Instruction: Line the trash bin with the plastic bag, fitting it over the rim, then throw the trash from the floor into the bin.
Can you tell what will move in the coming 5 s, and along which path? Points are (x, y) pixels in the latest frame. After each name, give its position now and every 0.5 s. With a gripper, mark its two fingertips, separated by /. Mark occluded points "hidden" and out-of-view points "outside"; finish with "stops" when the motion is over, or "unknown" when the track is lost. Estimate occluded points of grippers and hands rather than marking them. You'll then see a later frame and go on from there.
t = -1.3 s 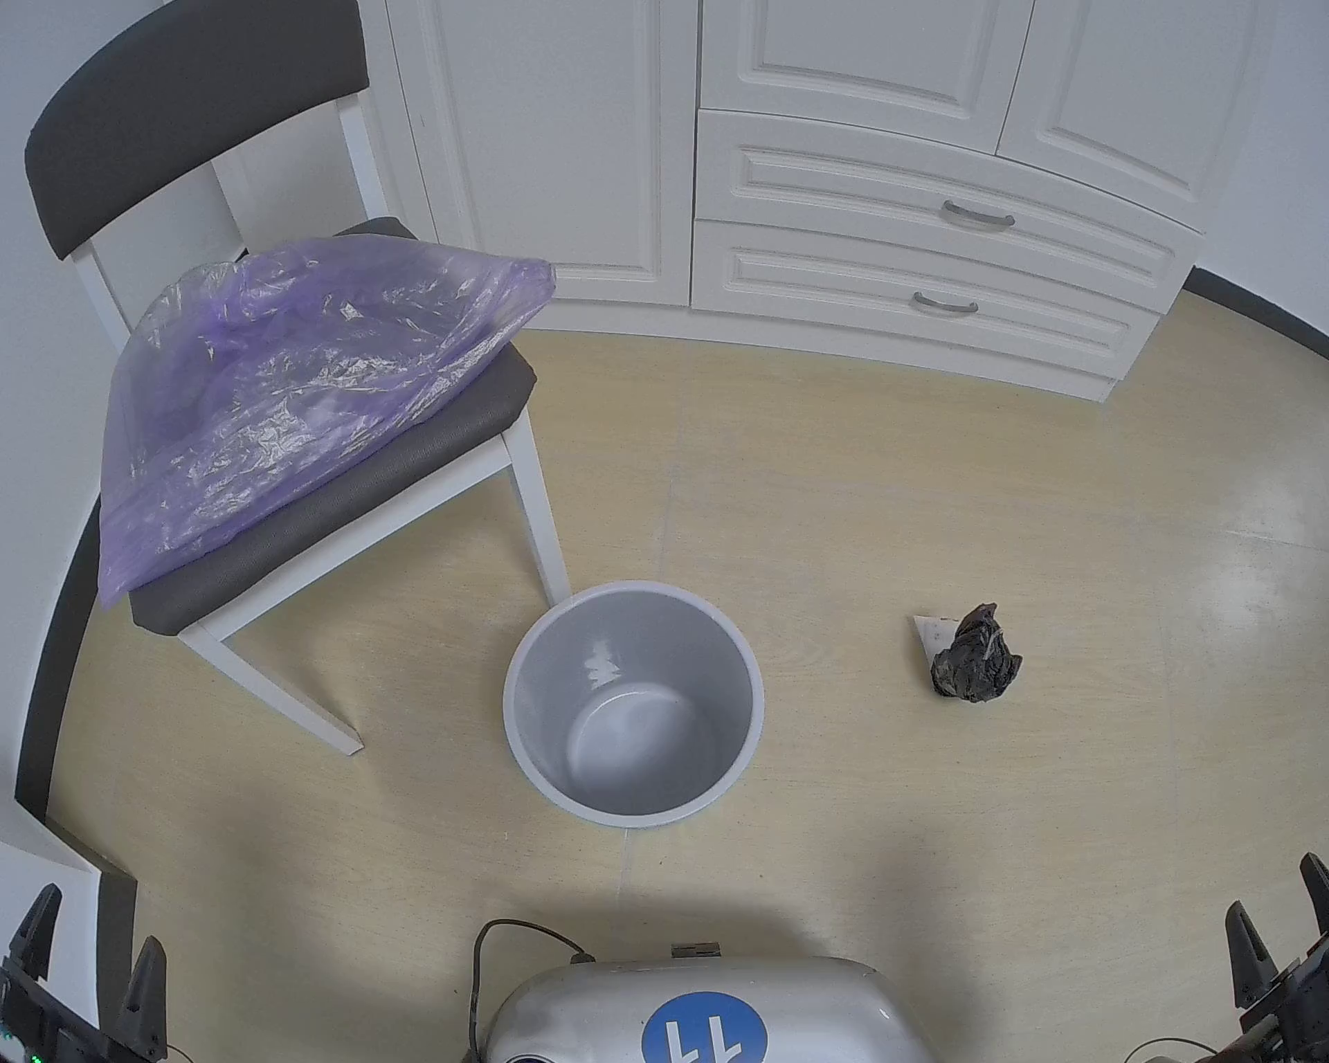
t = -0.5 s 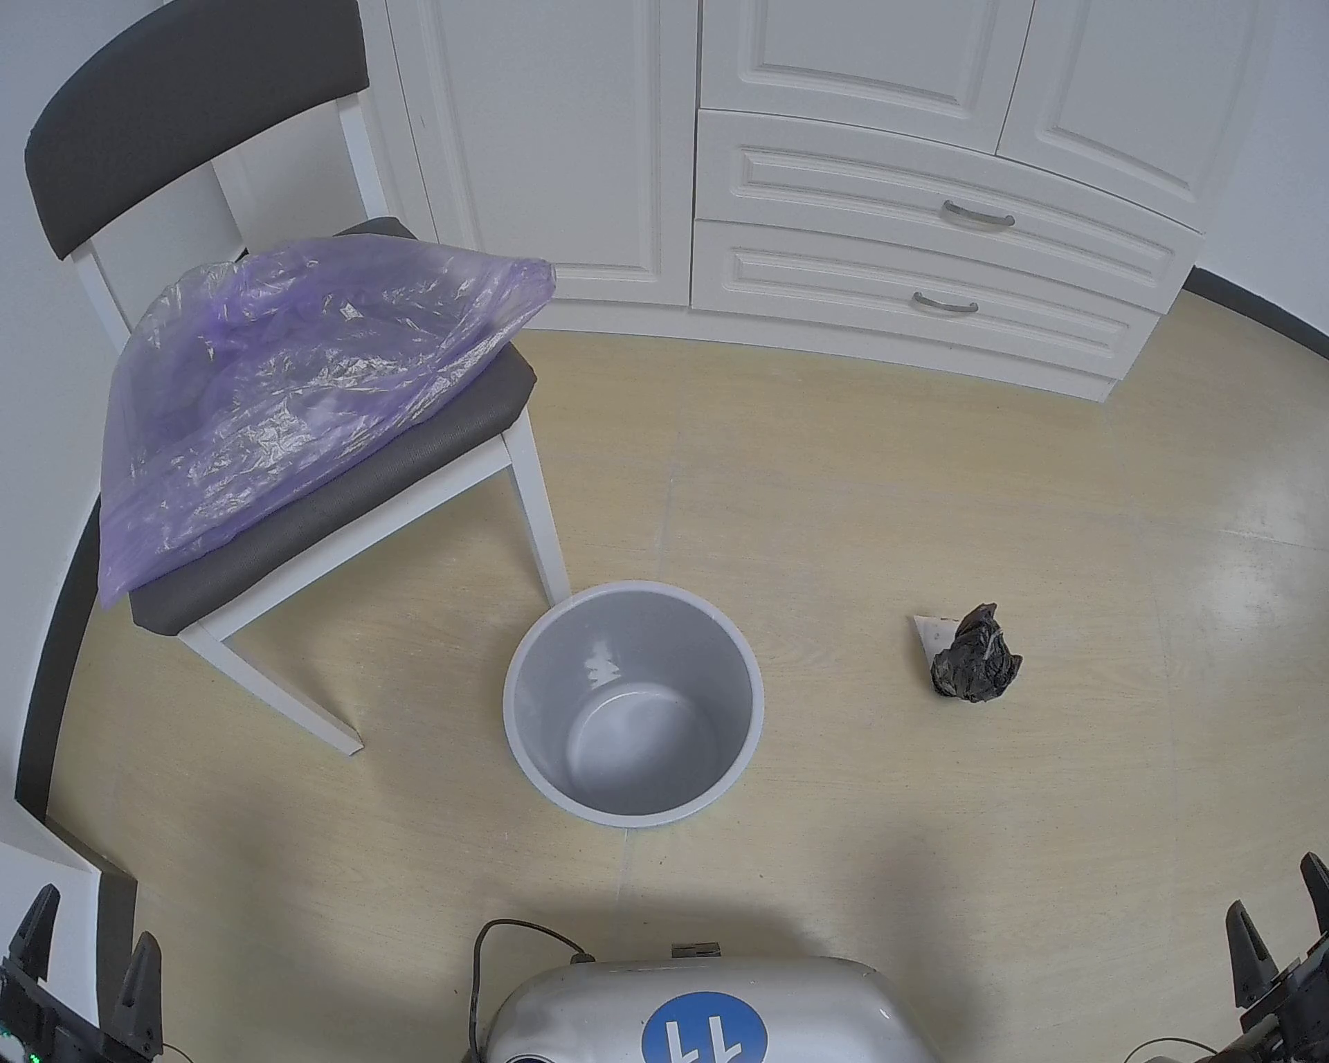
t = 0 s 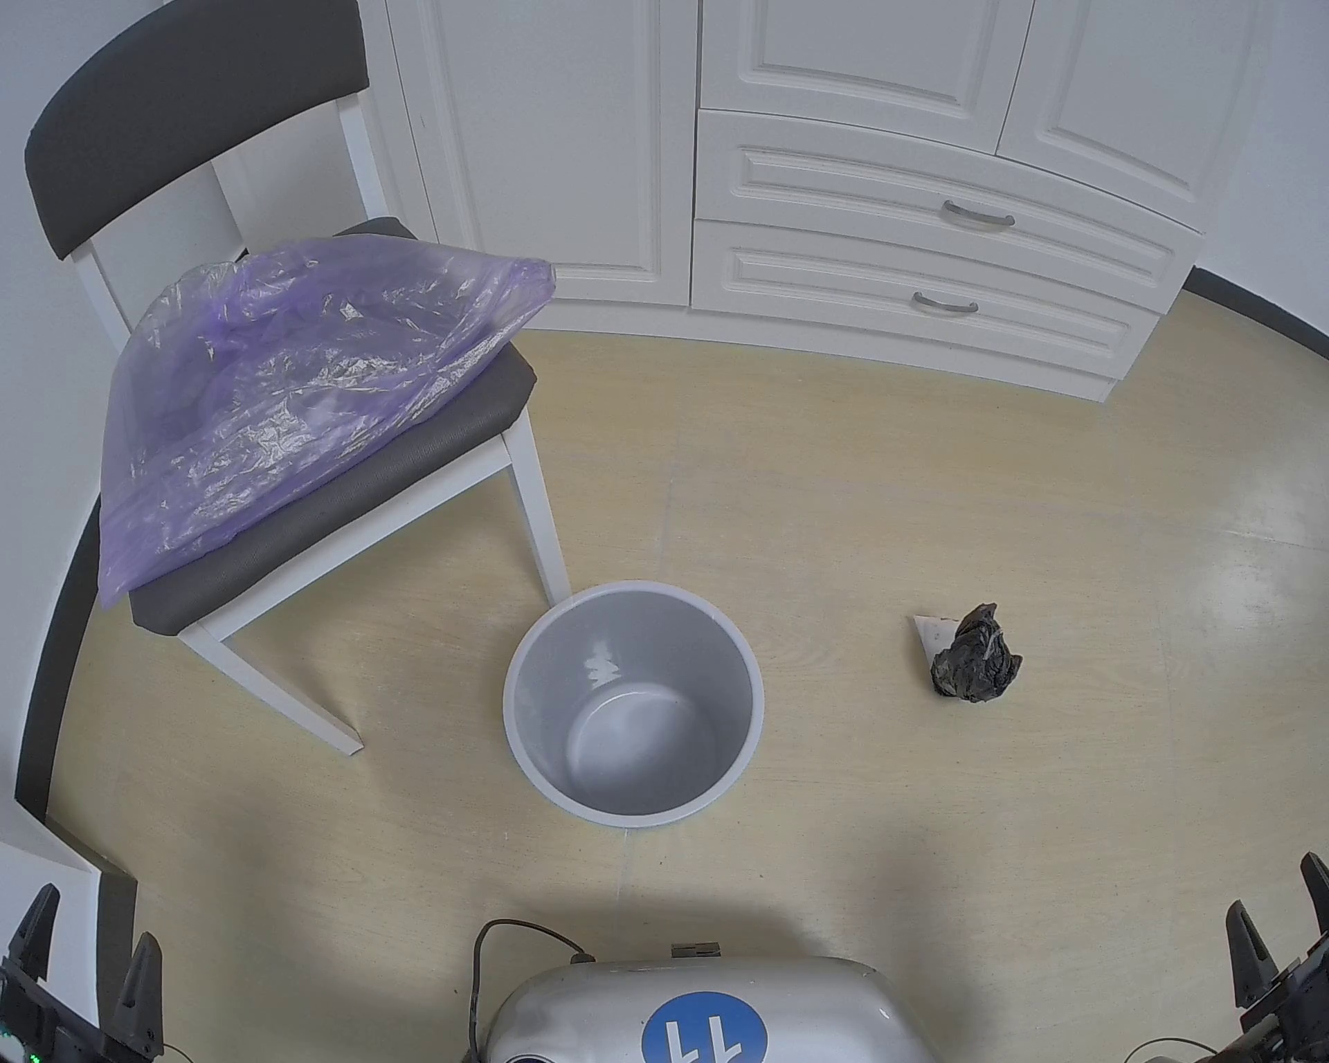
robot's left gripper: (55, 890)/(148, 934) (55, 889)/(150, 937) (55, 891)/(143, 930) (53, 888)/(148, 934) outside/(54, 885) outside/(23, 682) outside/(94, 582) (30, 561)/(117, 583) (54, 582)/(136, 602) (43, 534)/(124, 542) (3, 460)/(78, 435)
robot's right gripper: (1236, 906)/(1304, 861) (1233, 909)/(1308, 856) (1236, 906)/(1306, 857) (1273, 879)/outside outside outside (1197, 377)/(1261, 427) (1111, 434)/(1186, 473) stops

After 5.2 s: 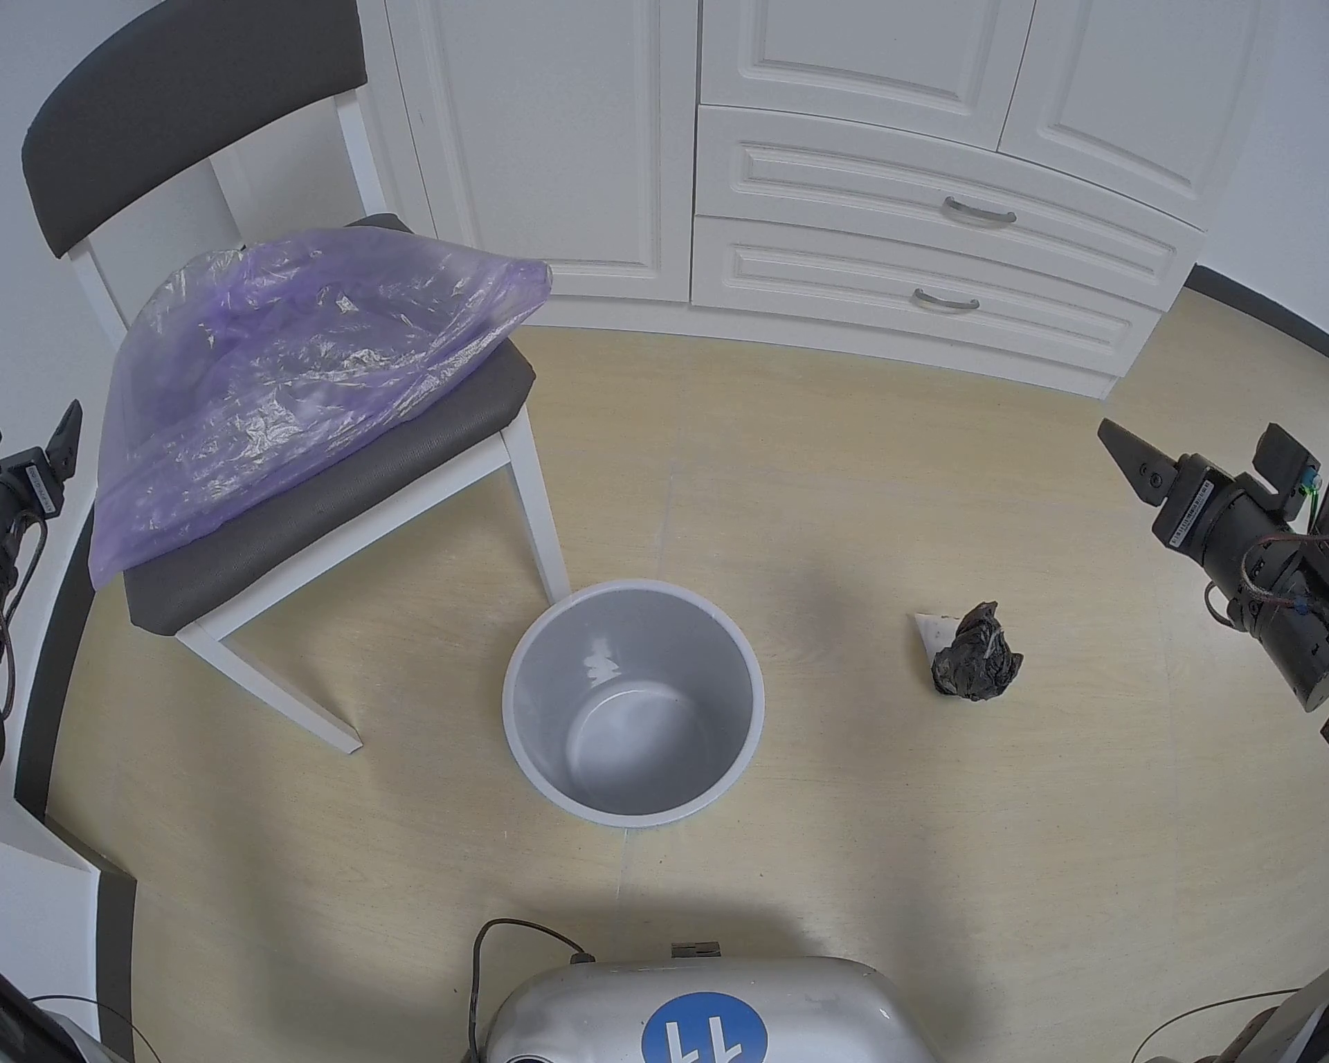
robot's left gripper: outside/(69, 411) (22, 488)/(103, 485) (35, 552)/(116, 559) (45, 563)/(122, 568) (45, 541)/(122, 543) (34, 520)/(111, 517) (35, 475)/(114, 473) (64, 516)/(144, 521) (63, 504)/(143, 506) (15, 441)/(96, 439) (0, 418)/(82, 414)
robot's right gripper: (1106, 430)/(1182, 470) (1105, 438)/(1181, 476) (1097, 459)/(1174, 494) (1079, 482)/(1159, 513) stops

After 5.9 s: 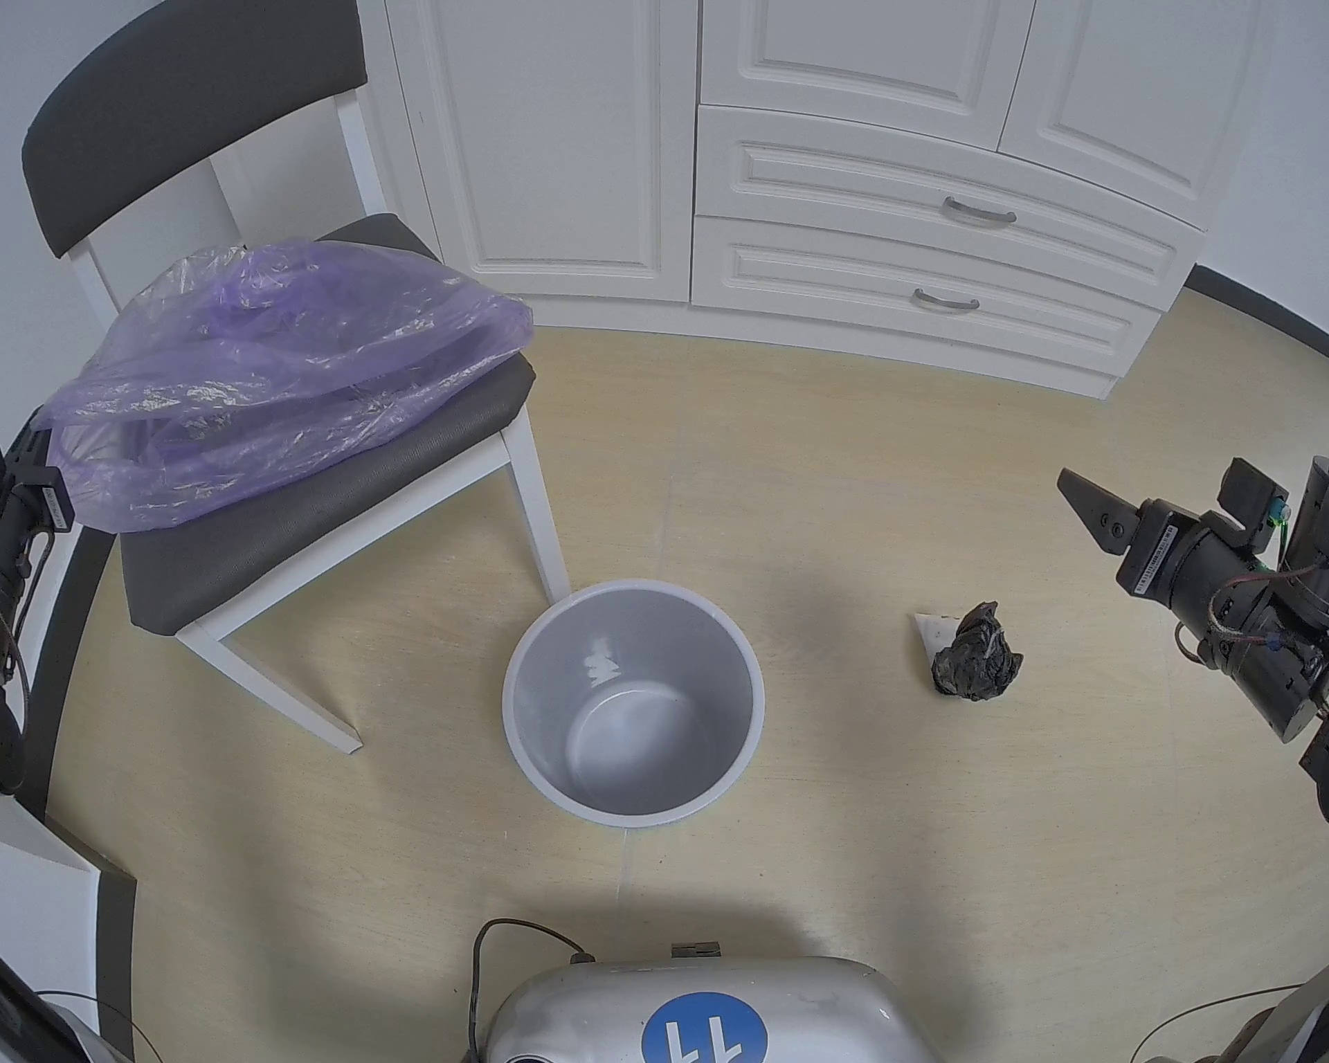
purple plastic bag: (278, 376) (281, 376) (304, 370) (328, 366) (351, 367) (363, 370) (374, 373) (387, 367) (401, 360) (419, 360) (437, 361)
robot's left gripper: (39, 417)/(44, 417) (51, 420)/(56, 420) (147, 408)/(153, 408) (191, 371)/(196, 371) (220, 361)/(227, 362) (250, 361)/(256, 362) (268, 379)/(275, 380) (275, 341)/(282, 341) (322, 334)/(329, 335) (323, 338)/(330, 340) (324, 326)/(332, 328)
robot's right gripper: (1066, 480)/(1147, 508) (997, 442)/(1091, 465) (955, 400)/(1055, 425) (941, 439)/(1047, 451) (883, 475)/(1000, 478) (803, 584)/(932, 561) (790, 605)/(921, 572) (844, 585)/(969, 539) (819, 529)/(950, 500) (783, 529)/(917, 507) (741, 508)/(877, 501)

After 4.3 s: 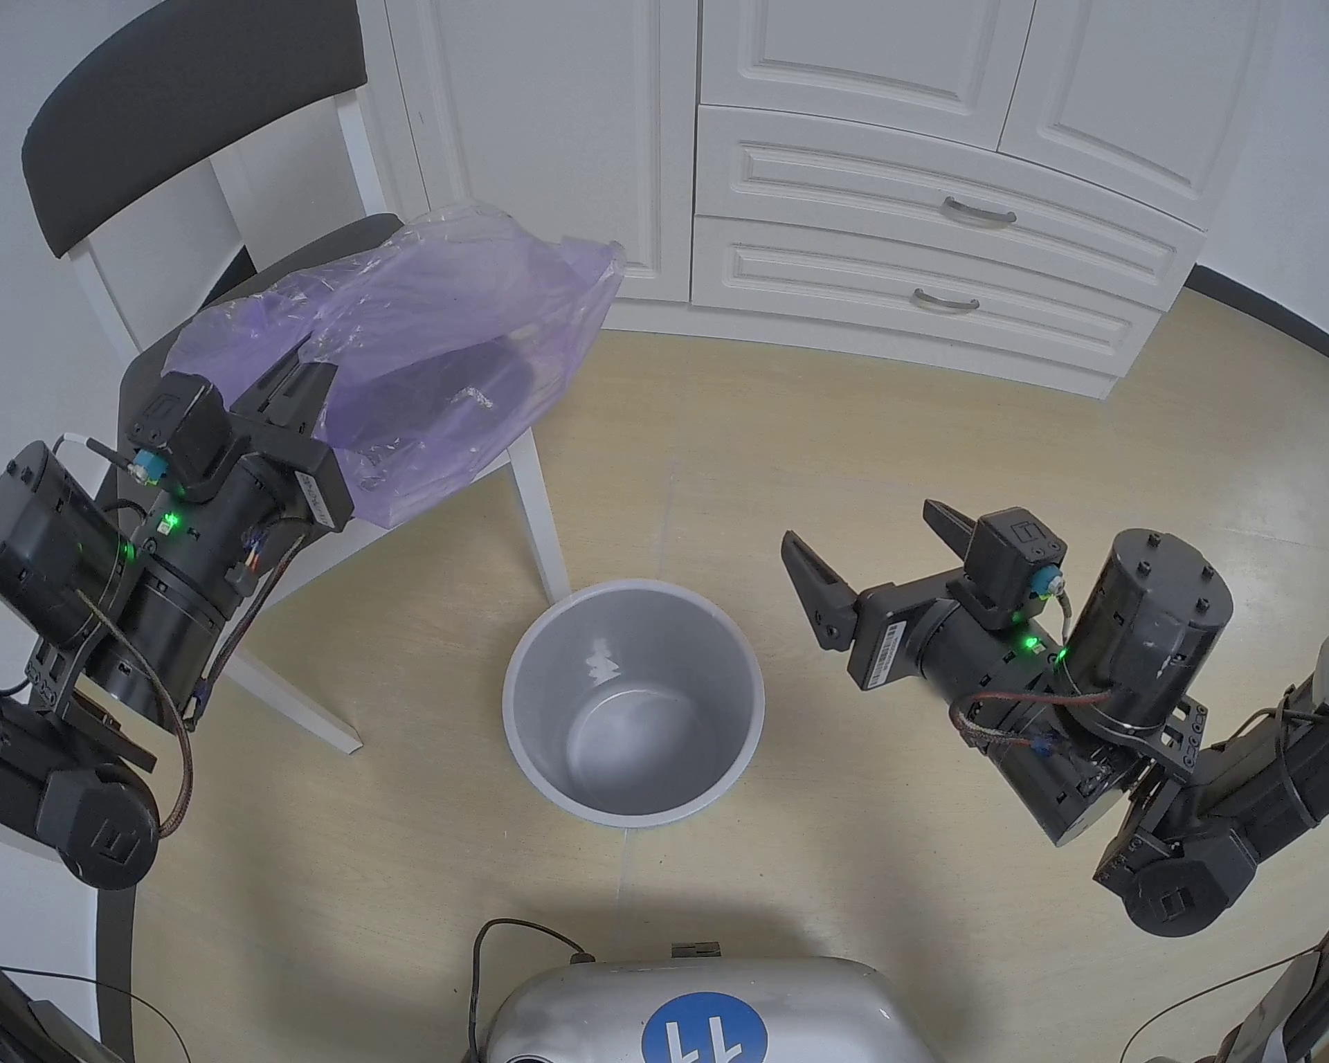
purple plastic bag: (411, 359) (430, 360) (450, 364) (478, 376) (505, 388) (514, 428) (529, 458) (555, 460) (599, 464) (656, 471) (635, 477)
robot's left gripper: (326, 339)/(334, 341) (314, 327)/(322, 328) (354, 326)/(363, 328) (382, 314)/(391, 317) (375, 298)/(384, 301) (343, 254)/(352, 256) (314, 214)/(323, 215) (316, 204)/(325, 204) (351, 240)/(360, 241) (413, 319)/(421, 321) (428, 346)/(436, 348)
robot's right gripper: (793, 542)/(926, 511) (760, 514)/(896, 502) (715, 530)/(849, 524) (707, 558)/(835, 551) (726, 530)/(849, 530) (747, 530)/(866, 532) (781, 551)/(894, 548) (818, 570)/(929, 557) (867, 535)/(977, 522) (968, 460)/(1076, 452) (983, 474)/(1095, 454)

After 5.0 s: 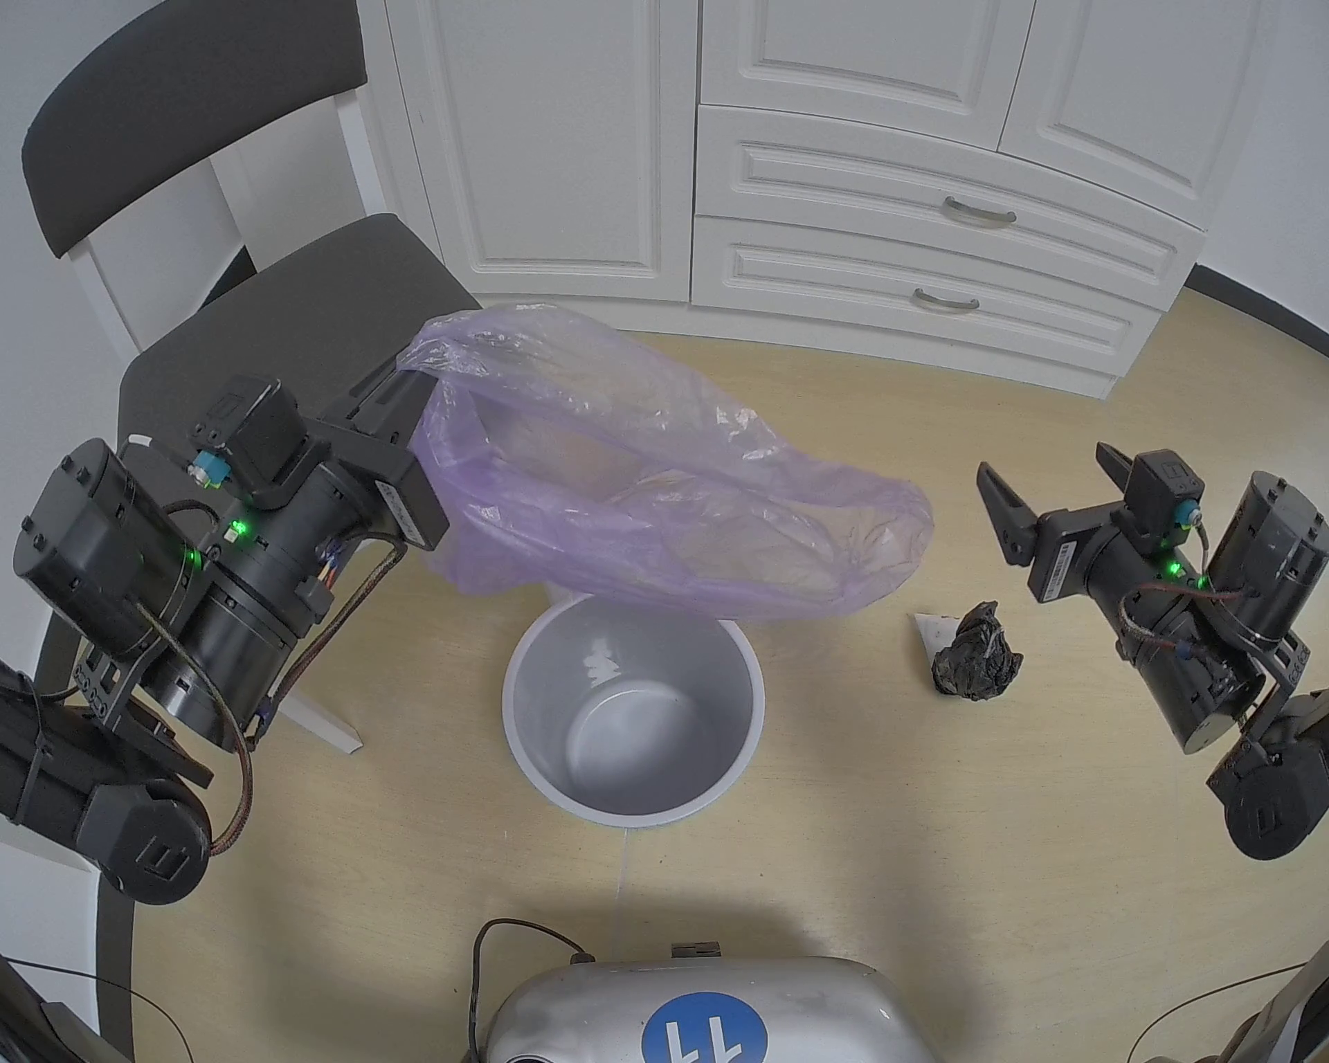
purple plastic bag: (635, 477) (616, 487) (596, 496) (584, 496) (573, 480) (569, 470) (559, 463) (548, 472) (538, 487) (529, 499) (526, 500)
robot's left gripper: (428, 346)/(436, 348) (410, 305)/(418, 306) (361, 261)/(369, 262) (346, 245)/(354, 246) (335, 235)/(343, 235) (329, 230)/(337, 230) (314, 217)/(322, 216) (304, 209)/(312, 208) stops
robot's right gripper: (983, 474)/(1095, 454) (887, 659)/(994, 600) (835, 670)/(939, 633) (832, 601)/(929, 610) (827, 597)/(924, 607) (803, 612)/(900, 623) (808, 581)/(878, 603) (809, 595)/(873, 611) (772, 650)/(835, 654) (760, 675)/(824, 675) (754, 678)/(817, 679)

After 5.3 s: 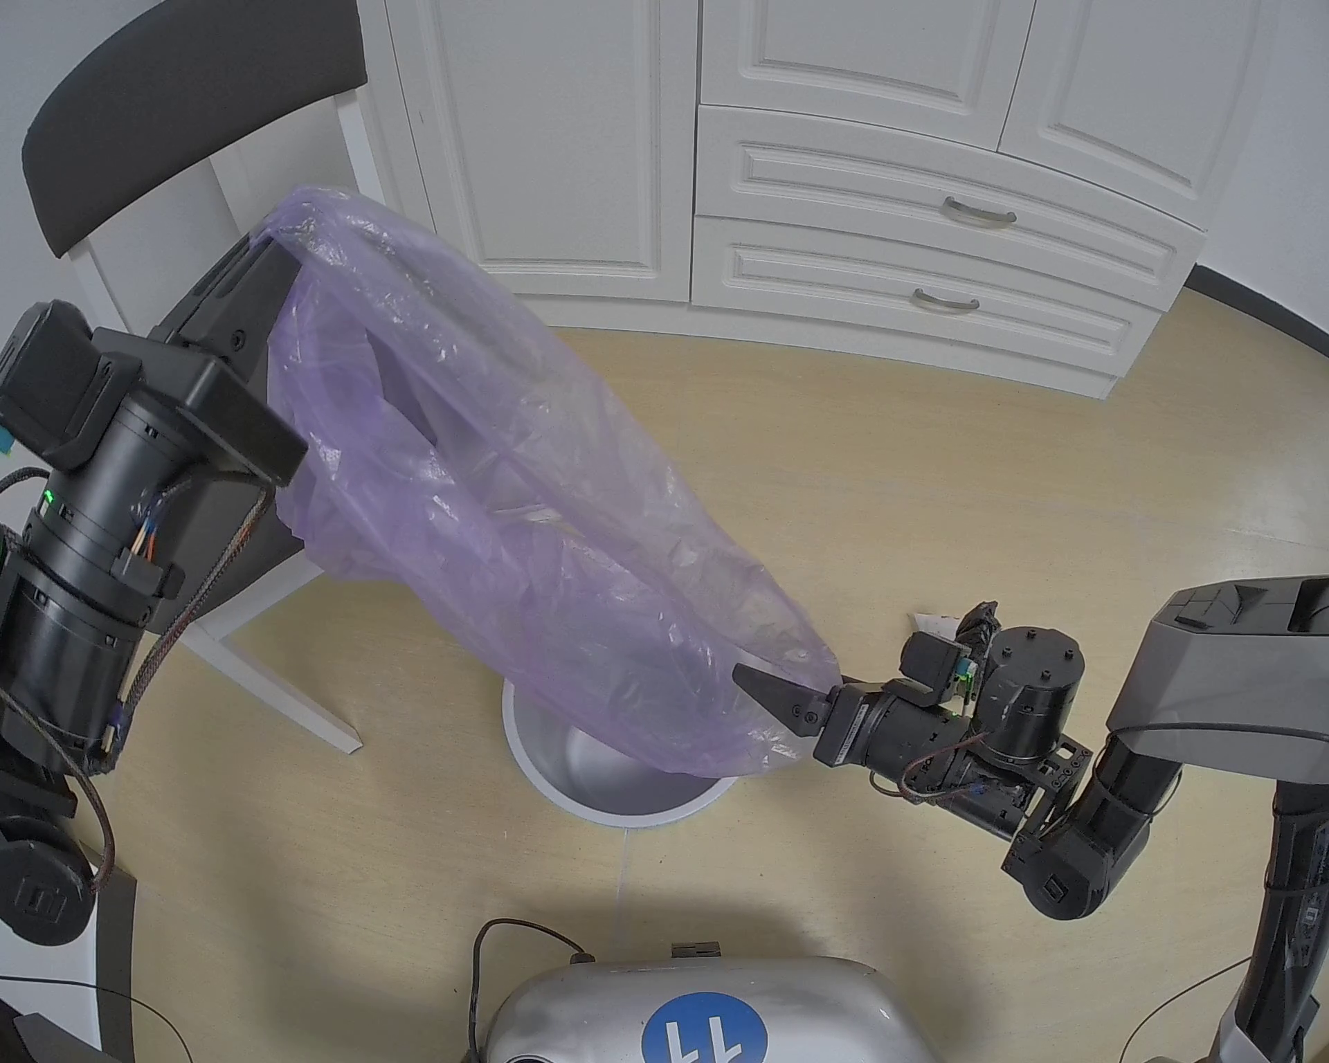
purple plastic bag: (523, 500) (525, 502) (529, 511) (540, 530) (586, 569) (650, 596) (708, 623) (739, 669) (738, 706) (717, 668) (712, 619)
robot's left gripper: (303, 211)/(311, 210) (303, 210)/(311, 210) (305, 214)/(313, 213) (324, 237)/(332, 237) (401, 326)/(410, 328) (441, 389)/(449, 392) (462, 420)/(471, 424) (517, 485)/(525, 490) (453, 477)/(462, 482) (354, 423)/(362, 427) (326, 406)/(334, 410)
robot's right gripper: (741, 674)/(809, 675) (731, 671)/(801, 671) (761, 666)/(777, 667) (776, 656)/(779, 656) (819, 616)/(824, 615) (887, 584)/(892, 584) (942, 573)/(947, 572) (971, 618)/(977, 614) (1025, 641)/(1031, 636) (1056, 633)/(1062, 629) (1100, 607)/(1106, 603)

